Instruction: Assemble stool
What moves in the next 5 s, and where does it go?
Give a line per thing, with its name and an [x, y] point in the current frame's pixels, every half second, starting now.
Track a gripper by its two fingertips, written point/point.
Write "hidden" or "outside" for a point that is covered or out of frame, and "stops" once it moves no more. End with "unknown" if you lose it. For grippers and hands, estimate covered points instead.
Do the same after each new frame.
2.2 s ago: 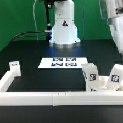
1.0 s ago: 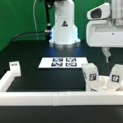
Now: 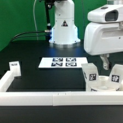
white stool leg: [92, 76] [92, 76] [92, 76] [90, 73] [92, 70] [94, 68] [97, 68] [101, 68] stops
white stool leg: [115, 77] [115, 77] [115, 77] [113, 79] [111, 80] [105, 80] [99, 79] [95, 78] [94, 77] stops
gripper: [110, 68]/outside [115, 72]/outside [110, 74]/[118, 69] [108, 73]/[117, 71] [105, 72]/[116, 72] [102, 72]/[115, 74] [96, 71]/[107, 75] [93, 69]/[99, 74] [92, 68]/[96, 73] [76, 50]/[87, 55] [76, 49]/[86, 54]

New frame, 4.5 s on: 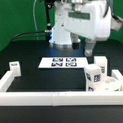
gripper: [76, 50]/[87, 55] [76, 49]/[86, 54] [59, 49]/[72, 51] [54, 49]/[72, 51] [31, 51]/[52, 52] [27, 52]/[49, 52] [13, 59]/[33, 56] [12, 60]/[32, 57] [13, 60]/[32, 58] [5, 62]/[24, 60] [11, 61]/[31, 59]

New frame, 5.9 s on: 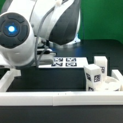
white stool leg: [15, 69] [15, 69] [15, 69] [15, 69] [21, 59] [30, 48] [48, 34] [53, 34] [86, 31] [96, 38] [107, 50]
gripper: [14, 67]/[32, 65] [5, 66]/[24, 65] [7, 69]/[25, 69] [11, 69]/[20, 69] [21, 55]/[31, 54] [19, 52]/[29, 52] [42, 30]/[53, 30] [42, 32]/[54, 32] [77, 25]/[90, 24] [90, 32]/[103, 32] [104, 43]/[117, 43]

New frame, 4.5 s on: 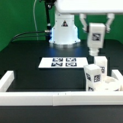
white stool leg: [96, 38] [107, 50] [118, 61] [118, 64] [117, 67] [117, 71] [117, 74] [118, 75] [119, 75] [118, 75] [116, 74]
gripper: [90, 32]/[103, 32] [104, 43]/[117, 43] [111, 55]/outside [114, 57]/outside [111, 61]/outside [111, 65]/outside [111, 69]/outside [112, 70]/outside [106, 69]/outside [105, 68]/outside [111, 69]/outside

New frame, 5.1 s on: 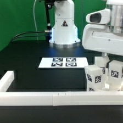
white stool leg: [116, 74] [114, 74] [114, 74] stops
gripper: [111, 68]/outside [110, 67]/[118, 71] [111, 67]/[113, 71] [114, 67]/[113, 71] [112, 59]/outside [109, 57]/outside [105, 59]/outside [110, 61]/outside [111, 62]/[122, 56] [113, 74]/[116, 65] [111, 73]/[115, 69]

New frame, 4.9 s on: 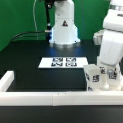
white stool leg: [103, 69] [105, 70] [107, 70] [108, 70] [107, 70] [105, 70] [104, 70] stops
white stool leg: [93, 77] [92, 76] [91, 75] [91, 75] [91, 75] stops
white stool leg: [113, 75] [114, 75] [114, 76] [114, 76] [115, 76] [117, 76] [116, 76] stops
gripper: [112, 73]/[115, 68] [109, 71]/[118, 69] [107, 70]/[119, 71] [108, 71]/[120, 74] [112, 71]/[119, 75] [118, 71]/[120, 76] [122, 71]/[122, 76] [117, 61]/outside [113, 61]/outside [111, 65]/outside [119, 68]/outside

